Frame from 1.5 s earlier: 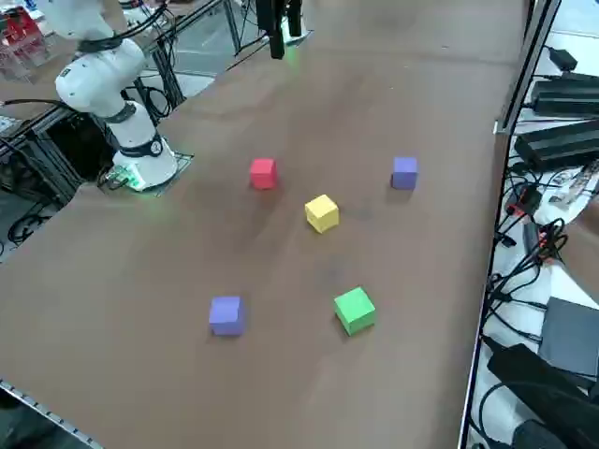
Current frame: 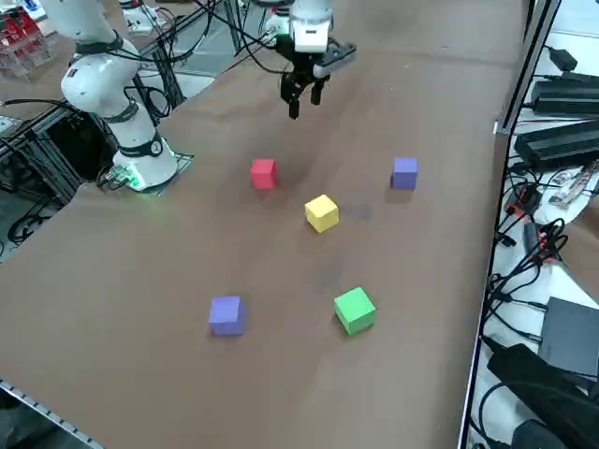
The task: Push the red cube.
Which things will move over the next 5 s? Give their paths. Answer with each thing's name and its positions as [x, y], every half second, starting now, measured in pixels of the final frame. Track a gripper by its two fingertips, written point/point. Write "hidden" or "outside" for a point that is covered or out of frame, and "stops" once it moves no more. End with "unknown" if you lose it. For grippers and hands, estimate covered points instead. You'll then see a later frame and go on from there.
red cube: [264, 174] [264, 174] [264, 174] [264, 174] [264, 174] [264, 174] [264, 174] [264, 174] [263, 176] [260, 183] [256, 190]
black robot gripper: [294, 118]/[315, 104] [286, 129]/[306, 120] [277, 140]/[297, 136] [271, 148]/[290, 148] [267, 155]/[285, 155] [263, 162]/[281, 163] [261, 165]/[279, 167] [259, 168]/[278, 169] [258, 171]/[277, 173] [256, 178]/[274, 181] [255, 184]/[272, 188]

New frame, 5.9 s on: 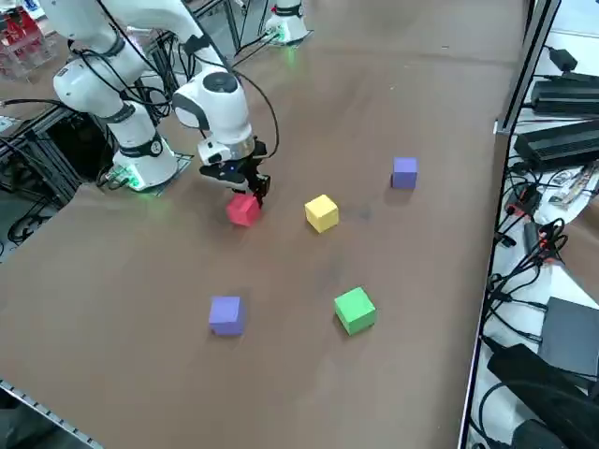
red cube: [243, 210] [232, 223] [219, 235] [205, 248] [193, 262] [183, 276] [173, 290] [165, 299] [160, 305] stops
black robot gripper: [242, 202]/[260, 207] [232, 214]/[250, 220] [219, 226]/[237, 232] [206, 238]/[224, 245] [194, 251]/[212, 258] [184, 266]/[203, 273] [176, 279]/[194, 287] [169, 289]/[188, 297] [165, 295]/[184, 303] [157, 288]/[185, 298] [173, 244]/[206, 247]

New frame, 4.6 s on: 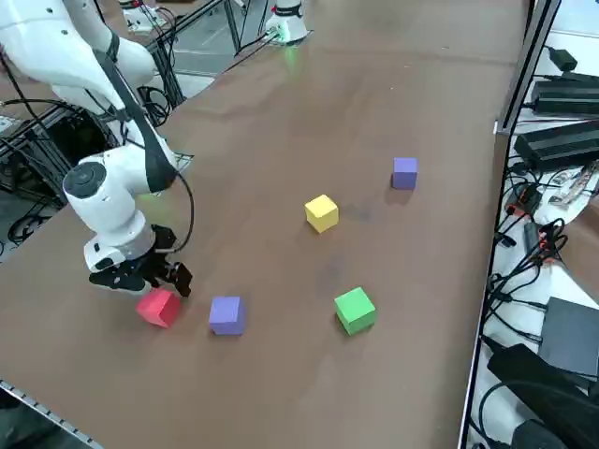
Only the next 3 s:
black robot gripper: [155, 285]/[185, 296] [178, 231]/[213, 230] [201, 176]/[240, 165] [223, 133]/[260, 116] [244, 102]/[274, 84] [265, 72]/[287, 51] [276, 56]/[294, 35]

